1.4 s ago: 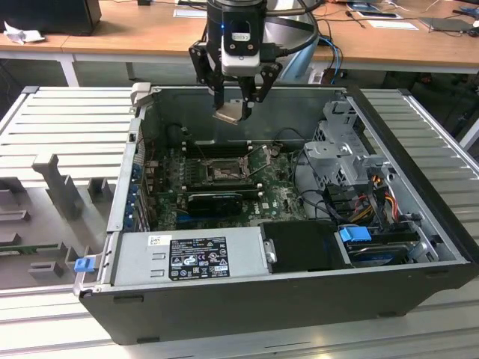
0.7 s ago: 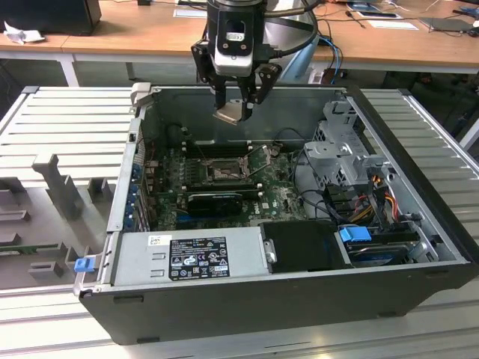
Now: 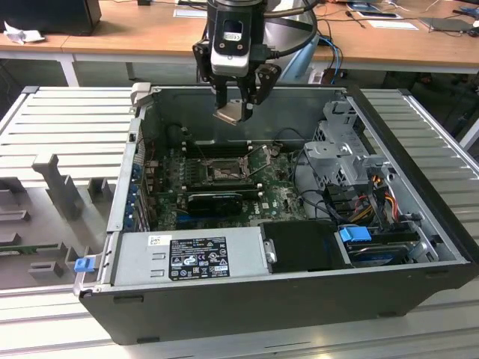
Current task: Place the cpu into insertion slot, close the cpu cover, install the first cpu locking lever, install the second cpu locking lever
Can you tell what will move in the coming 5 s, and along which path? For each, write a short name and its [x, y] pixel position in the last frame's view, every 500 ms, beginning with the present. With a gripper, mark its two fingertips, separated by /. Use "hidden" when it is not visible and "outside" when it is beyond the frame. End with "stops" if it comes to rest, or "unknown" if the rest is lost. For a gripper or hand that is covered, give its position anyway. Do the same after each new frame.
gripper: [245, 119]/[224, 109] [245, 120]/[224, 109] [245, 120]/[225, 109] [245, 121]/[226, 109] [245, 121]/[227, 109] [244, 122]/[229, 109] [244, 123]/[230, 109] [244, 124]/[232, 109] [243, 125]/[233, 110] stops

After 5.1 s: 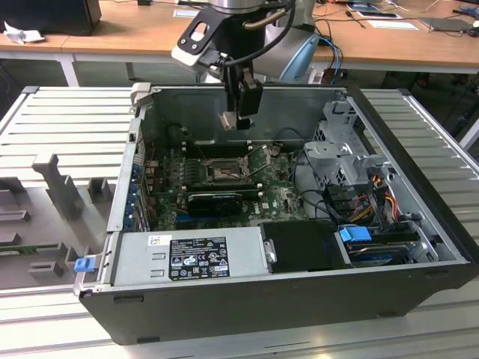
square silver CPU: [234, 120] [234, 123] [234, 126] [234, 129] [234, 132] [234, 134] [234, 137] [233, 140] [233, 144] [233, 149] [232, 153]
gripper: [242, 129]/[234, 114] [241, 132]/[236, 116] [241, 136]/[236, 120] [240, 140]/[235, 124] [240, 142]/[235, 126] [239, 145]/[235, 129] [239, 147]/[234, 131] [238, 150]/[234, 134] [238, 154]/[234, 138] [237, 159]/[235, 143] [236, 163]/[234, 148]

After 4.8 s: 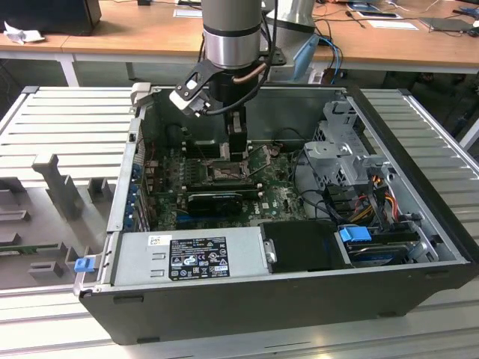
square silver CPU: [233, 151] [232, 156] [232, 157] [231, 159] [230, 160] [229, 161] [229, 161] [228, 162] stops
gripper: [236, 161]/[234, 145] [236, 166]/[233, 150] [236, 167]/[233, 151] [235, 169]/[232, 153] [234, 173]/[231, 158] [235, 171]/[232, 156] [235, 171]/[232, 155] [230, 172]/[228, 156] [229, 172]/[227, 157] [228, 174]/[227, 159] [227, 176]/[226, 161]

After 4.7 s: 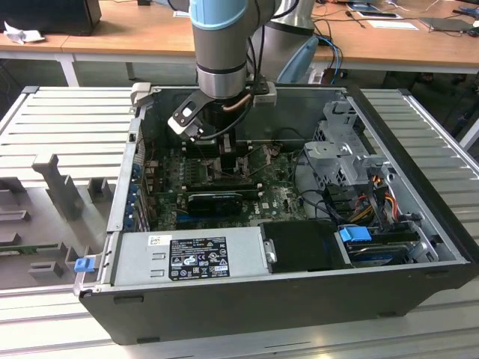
gripper: [228, 175]/[226, 160] [227, 177]/[226, 162] [227, 178]/[226, 163] [227, 179]/[226, 164] [227, 179]/[226, 164] [227, 180]/[226, 162] [227, 179]/[226, 161] [227, 174]/[226, 161] [227, 169]/[227, 165] [227, 166]/[227, 166] [227, 165]/[227, 165]

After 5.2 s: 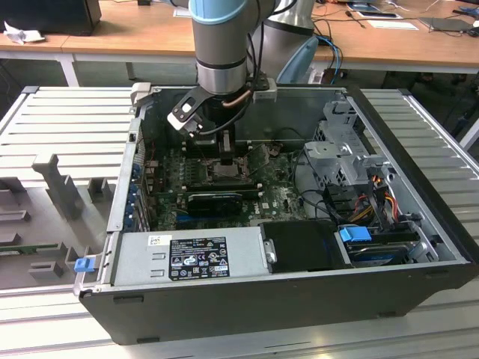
gripper: [227, 165]/[227, 165] [227, 164]/[227, 164] [227, 163]/[227, 163] [227, 162]/[227, 162] [232, 162]/[232, 162] [233, 161]/[233, 161] [234, 158]/[234, 158] [236, 157]/[236, 157] [239, 153]/[238, 153] [246, 153]/[246, 152] [251, 152]/[251, 152]

